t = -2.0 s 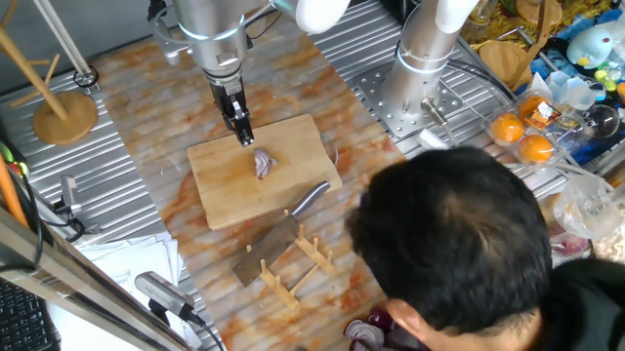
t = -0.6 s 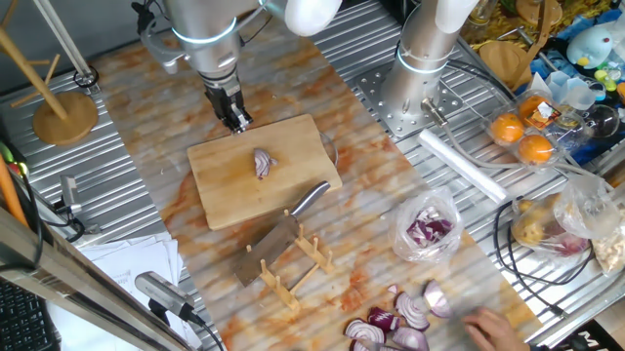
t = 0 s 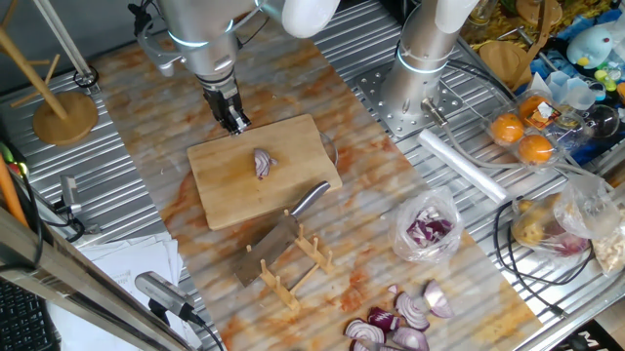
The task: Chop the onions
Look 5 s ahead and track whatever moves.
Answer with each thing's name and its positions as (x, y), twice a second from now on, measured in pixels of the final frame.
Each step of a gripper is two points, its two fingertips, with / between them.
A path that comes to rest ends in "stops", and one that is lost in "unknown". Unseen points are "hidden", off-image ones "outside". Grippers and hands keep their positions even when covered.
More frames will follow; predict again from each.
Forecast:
gripper: (235, 135)/(233, 133) (236, 135)/(234, 133) (236, 135)/(234, 133) (236, 135)/(234, 133) (239, 110)/(239, 110) (240, 127)/(240, 127) (234, 138)/(234, 138) (242, 177)/(242, 177) (241, 185)/(241, 185) stops

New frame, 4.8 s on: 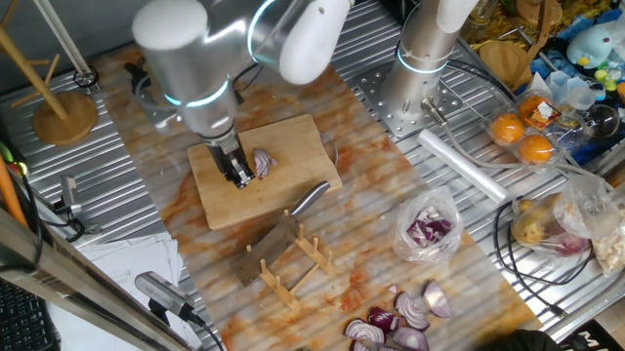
gripper: (242, 185)/(242, 185) (242, 185)/(242, 185) (256, 212)/(249, 208) (273, 226)/(261, 217) (280, 238)/(268, 230) (285, 241)/(272, 233) (286, 244)/(275, 235) (287, 245)/(276, 237) (286, 244)/(279, 239) (283, 243)/(282, 242) (280, 241)/(280, 241)

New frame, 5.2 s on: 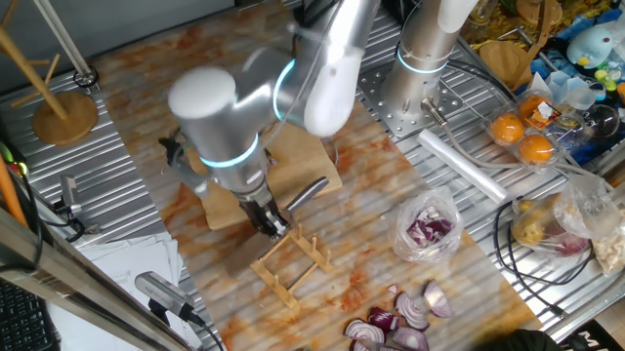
steel cleaver: (271, 231) (264, 208) (251, 170) (251, 139) (251, 142) (254, 148) (256, 145) (256, 146) (259, 152) (263, 158) (264, 162)
gripper: (276, 236)/(276, 236) (271, 215)/(271, 214) (256, 172)/(255, 171) (255, 143)/(255, 142) (254, 148)/(254, 148) (257, 152)/(257, 151) (258, 151)/(257, 150) (258, 152)/(258, 152) (262, 162)/(262, 162) (264, 166)/(264, 166) (267, 166)/(266, 165)

